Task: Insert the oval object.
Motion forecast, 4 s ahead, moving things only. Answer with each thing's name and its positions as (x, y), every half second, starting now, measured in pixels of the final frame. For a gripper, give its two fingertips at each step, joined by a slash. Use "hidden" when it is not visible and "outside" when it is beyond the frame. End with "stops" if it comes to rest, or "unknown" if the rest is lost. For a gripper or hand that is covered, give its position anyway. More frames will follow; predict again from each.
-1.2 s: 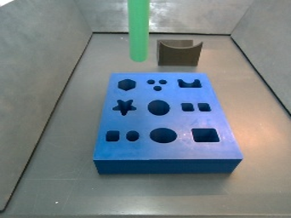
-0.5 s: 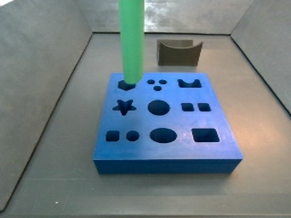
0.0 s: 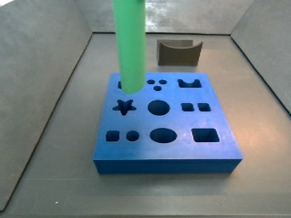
green oval peg: (130, 30) (154, 48) (164, 59) (165, 66) (164, 78) (164, 93) (166, 101) (167, 110) (168, 120)
robot gripper: outside (184, 40)/(156, 26) (181, 45)/(158, 30) (176, 53)/(163, 37) (172, 68)/(166, 50) (171, 86)/(166, 69) (173, 95)/(167, 78) (174, 103)/(168, 88) (174, 112)/(169, 97)

